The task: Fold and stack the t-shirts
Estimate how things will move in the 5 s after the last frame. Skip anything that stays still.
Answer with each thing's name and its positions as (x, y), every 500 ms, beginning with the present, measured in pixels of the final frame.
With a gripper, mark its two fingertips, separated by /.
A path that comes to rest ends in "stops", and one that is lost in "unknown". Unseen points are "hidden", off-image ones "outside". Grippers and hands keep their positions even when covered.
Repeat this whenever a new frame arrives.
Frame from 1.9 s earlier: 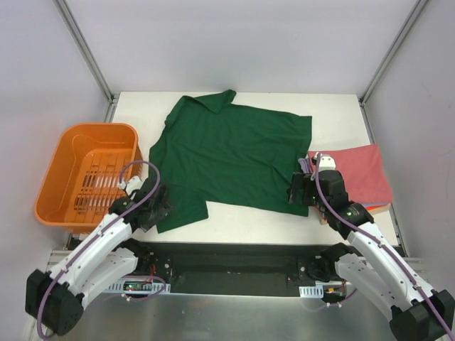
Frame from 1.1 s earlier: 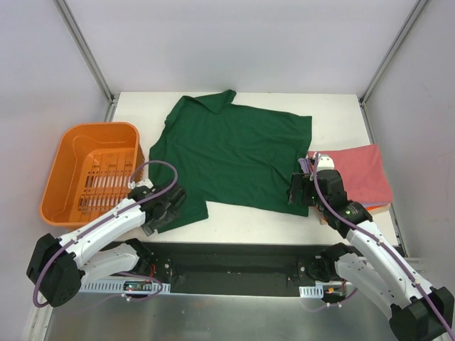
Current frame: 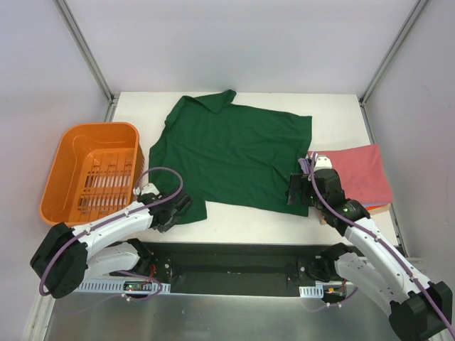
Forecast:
dark green t-shirt: (227, 156) (228, 156) (230, 154) (231, 154) (231, 155) (229, 159) (229, 166) (232, 162) (231, 153) (230, 149) (230, 149)
robot's left gripper: (167, 223)/(167, 223) (167, 211)/(167, 211) (167, 193)/(167, 193) (167, 185)/(167, 185) (164, 184)/(164, 184) (151, 195)/(151, 195) (154, 202)/(154, 202) (167, 165)/(167, 165) (174, 130)/(174, 130) (182, 118)/(185, 117) (178, 120)/(200, 115)
robot's right gripper: (287, 192)/(310, 192) (286, 193)/(309, 192) (278, 209)/(300, 205) (290, 208)/(306, 210) (296, 210)/(308, 212) (296, 222)/(296, 222) (297, 231)/(297, 231) (299, 207)/(299, 207) (301, 184)/(301, 184) (299, 170)/(301, 170) (288, 159)/(311, 163)

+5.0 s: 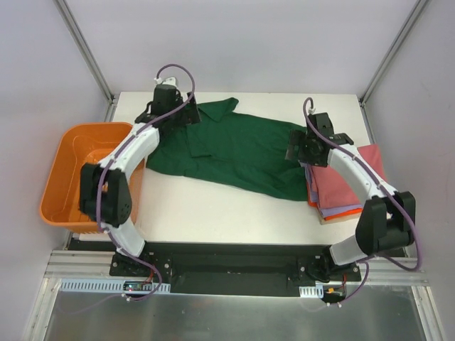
robot's left gripper: (178, 121)/(200, 115) (174, 146)/(196, 140) (171, 161)/(191, 153) (160, 165)/(180, 155) (177, 155)/(198, 149) (152, 159)/(176, 152) (178, 156)/(200, 149) (189, 148)/(208, 141) (191, 153)/(210, 145) (190, 156)/(209, 148) (196, 150)/(214, 140)
robot's right gripper: (288, 159)/(310, 163) (266, 179)/(288, 176) (269, 189)/(291, 188) (276, 191)/(298, 192) (269, 190)/(291, 188) (264, 196)/(285, 193) (257, 185)/(278, 181) (269, 156)/(290, 154) (268, 180)/(289, 176) (276, 167)/(296, 167) (275, 173)/(296, 173)

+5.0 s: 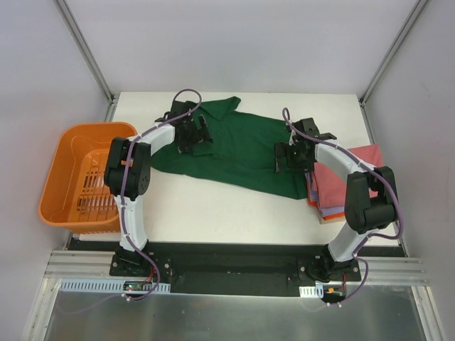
dark green t-shirt: (233, 147) (233, 147) (233, 147) (233, 147) (230, 151) (223, 161) (221, 166) stops
robot's left gripper: (196, 150)/(214, 141) (219, 122)/(236, 114) (197, 136)/(218, 131) (184, 157)/(205, 150) (183, 168)/(203, 159) (179, 189)/(200, 180) (177, 179)/(199, 169) (197, 131)/(214, 129) (197, 135)/(209, 135) (198, 134)/(201, 134) (194, 130)/(194, 130)
robot's right gripper: (275, 173)/(296, 172) (276, 175)/(297, 174) (260, 182)/(281, 177) (244, 184)/(263, 178) (250, 183)/(271, 179) (258, 193)/(280, 191) (260, 187)/(283, 185) (274, 130)/(295, 134) (275, 120)/(293, 126) (278, 119)/(296, 125) (284, 117)/(302, 125)

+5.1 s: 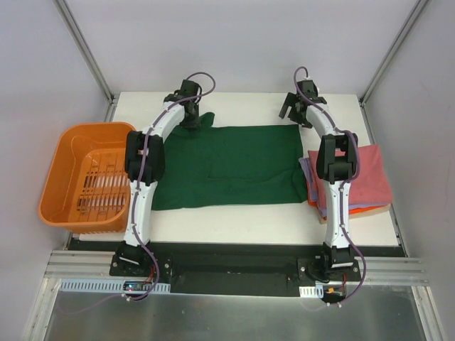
dark green t-shirt: (223, 166) (223, 166) (223, 166) (223, 166) (223, 170) (223, 175) stops
robot's left gripper: (194, 129)/(194, 129) (189, 122)/(189, 122) (188, 126)/(188, 126) (183, 129)/(183, 129) (172, 150)/(172, 150) (166, 164)/(166, 164) (163, 179)/(165, 179) (159, 178)/(183, 170) (167, 160)/(187, 149) (170, 166)/(188, 154) (171, 169)/(189, 157)
robot's right gripper: (284, 118)/(303, 125) (287, 121)/(300, 126) (293, 127)/(293, 127) (290, 131)/(290, 131) (294, 133)/(294, 133) (299, 135)/(299, 135) (303, 149)/(304, 149) (279, 146)/(299, 144) (197, 188)/(210, 184) (183, 188)/(194, 186) (191, 185)/(194, 185)

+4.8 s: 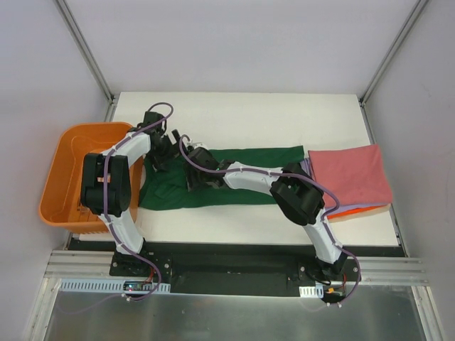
robot's right gripper: (188, 187)/(197, 185) (196, 186)/(196, 186) (193, 185)/(197, 184) (187, 188)/(196, 185) (193, 186)/(193, 186) (195, 186)/(195, 186) (184, 189)/(189, 185) (190, 188)/(195, 183) (198, 185)/(198, 185) (208, 189)/(215, 182) (206, 185)/(226, 171)

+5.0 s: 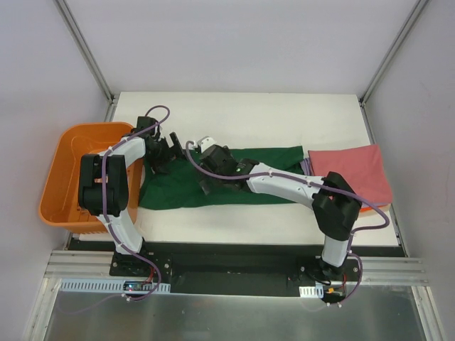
dark green t-shirt: (223, 178) (223, 178) (223, 178) (223, 177) (224, 171) (224, 159) (218, 155) stops
robot's left gripper: (171, 170)/(188, 159) (172, 170)/(189, 159) (172, 170)/(189, 159) (182, 169)/(201, 159) (193, 153)/(210, 143) (218, 116)/(230, 103) (219, 109)/(232, 98) (203, 71)/(221, 67) (176, 187)/(195, 179) (171, 215)/(189, 206) (185, 210)/(187, 209)
robot's right gripper: (205, 184)/(224, 171) (187, 195)/(203, 184) (225, 181)/(244, 175) (251, 160)/(271, 160) (252, 169)/(272, 169) (219, 211)/(236, 208) (232, 201)/(250, 195) (256, 189)/(275, 187) (245, 216)/(264, 211) (234, 218)/(255, 213) (233, 219)/(251, 214)

